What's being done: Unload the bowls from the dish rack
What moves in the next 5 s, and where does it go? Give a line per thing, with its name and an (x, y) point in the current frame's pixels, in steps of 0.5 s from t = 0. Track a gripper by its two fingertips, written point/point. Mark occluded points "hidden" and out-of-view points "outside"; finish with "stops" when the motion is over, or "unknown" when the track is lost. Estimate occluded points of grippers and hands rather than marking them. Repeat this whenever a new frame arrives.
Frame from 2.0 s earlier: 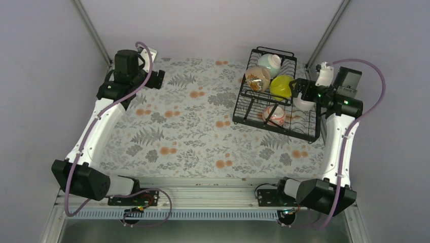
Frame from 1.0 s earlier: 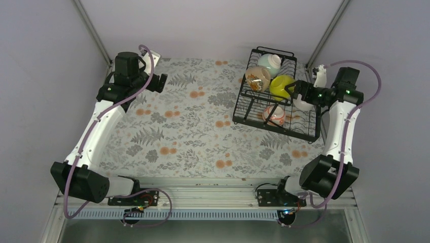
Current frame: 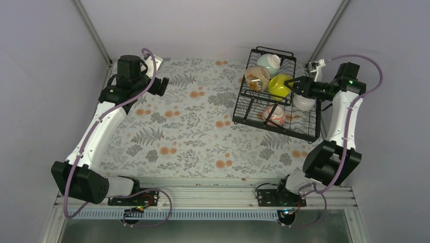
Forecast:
yellow-green bowl: (281, 86) (280, 83) (284, 77) (289, 70) (280, 65) (236, 69) (192, 96) (172, 126) (166, 138) (163, 141) (162, 139)
robot's left gripper: (148, 68)/(169, 80) (149, 68)/(170, 80) (152, 69)/(172, 81) (157, 69)/(177, 83) (169, 63)/(188, 80) (135, 54)/(158, 67) (94, 53)/(121, 62) (87, 59)/(113, 66) (84, 64)/(111, 71) (87, 64)/(113, 71) (112, 68)/(133, 79)
robot's right gripper: (285, 83)/(290, 86) (284, 84)/(286, 85) (285, 82)/(285, 82) (289, 74)/(289, 74) (282, 68)/(282, 68) (237, 76)/(237, 76) (192, 102)/(192, 102) (172, 133)/(173, 132) (166, 149)/(166, 149) (167, 152)/(167, 141) (181, 119)/(184, 106)

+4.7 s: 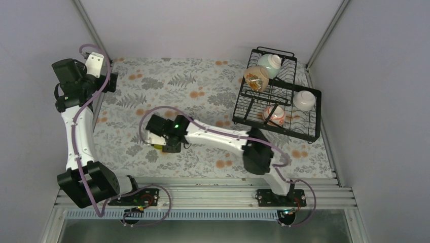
yellow-green bowl: (162, 140) (162, 139) (162, 138) (162, 138) (162, 137) (156, 133) (154, 128) stops
robot's left gripper: (92, 66)/(117, 74) (139, 77)/(156, 92) (150, 98)/(162, 115) (149, 116)/(160, 133) (147, 118)/(159, 133) (142, 116)/(155, 132) (138, 109)/(152, 123) (140, 100)/(156, 114) (150, 74)/(167, 89) (154, 76)/(170, 91) (154, 79)/(170, 94)
robot's right gripper: (170, 148)/(170, 135) (205, 82)/(215, 69) (246, 65)/(262, 55) (262, 66)/(282, 57) (261, 69)/(281, 60) (261, 72)/(280, 63) (261, 72)/(281, 62) (265, 69)/(285, 61) (262, 69)/(279, 62) (244, 77)/(261, 65) (243, 75)/(260, 63)

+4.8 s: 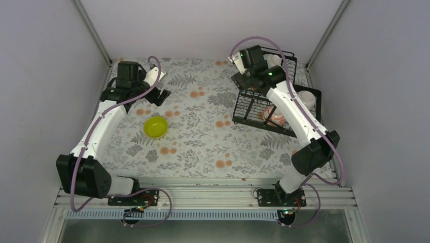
beige bowl with flower pattern: (257, 79) hidden hidden hidden (266, 77) (266, 80) stops
robot's right gripper: (239, 78)/(255, 66) (245, 78)/(262, 66) (251, 76)/(268, 66) (266, 79)/(285, 69) (273, 78)/(286, 72) (284, 79)/(292, 76) (274, 62)/(288, 57) (262, 74)/(268, 70) (256, 85)/(264, 78) (260, 87)/(264, 84) (260, 87)/(265, 83)

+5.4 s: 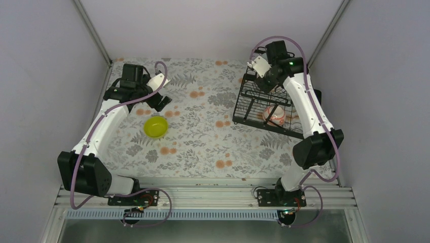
robot's left gripper: (157, 84)/(171, 100) (157, 84)/(171, 100) (158, 85)/(172, 101) (158, 84)/(172, 100) (149, 77)/(165, 93) (132, 73)/(151, 87) (120, 73)/(140, 85) (121, 78)/(141, 90) (122, 81)/(142, 93) stops
robot's right gripper: (260, 86)/(268, 79) (261, 86)/(262, 85) (265, 83)/(266, 83) (268, 71)/(269, 70) (237, 67)/(238, 66) (201, 95)/(201, 94) (180, 113)/(180, 112) (176, 116)/(176, 116) (179, 117)/(179, 116) (183, 111)/(183, 110) (181, 114)/(184, 107)

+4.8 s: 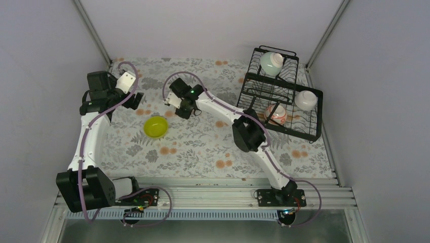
robot's left gripper: (123, 82)/(143, 94) (123, 82)/(143, 94) (125, 82)/(144, 94) (126, 82)/(146, 94) (127, 83)/(146, 95) (129, 86)/(147, 98) stops
robot's right gripper: (182, 112)/(183, 110) (184, 95)/(189, 85) (247, 45)/(260, 38) (279, 38)/(293, 36) (275, 50)/(285, 50) (272, 56)/(282, 56) (273, 57)/(284, 58) (273, 57)/(284, 58) (274, 57)/(286, 58) (273, 58)/(283, 59) (274, 58)/(282, 59)

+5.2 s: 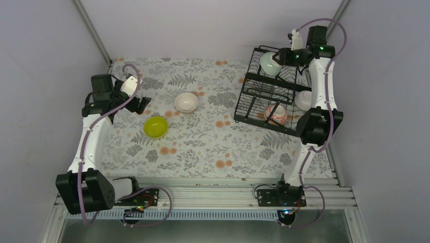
pale mint bowl: (271, 64) (271, 65) (272, 62) (271, 63) (271, 62) (268, 64) (267, 64) (266, 64) (264, 66) stops
robot's left gripper: (133, 86)/(150, 99) (157, 69)/(172, 85) (194, 66)/(205, 84) (234, 60)/(239, 78) (247, 65)/(250, 80) (257, 65)/(255, 78) (260, 62)/(256, 75) (262, 63)/(258, 75) (266, 67)/(262, 78) (265, 67)/(263, 75) (265, 70)/(264, 74)
robot's right gripper: (274, 58)/(282, 59) (273, 59)/(281, 60) (276, 57)/(284, 57) (276, 57)/(284, 57) (275, 57)/(283, 57) (273, 57)/(281, 57) (272, 59)/(279, 58) (271, 59)/(278, 58) (269, 62)/(275, 62) stops

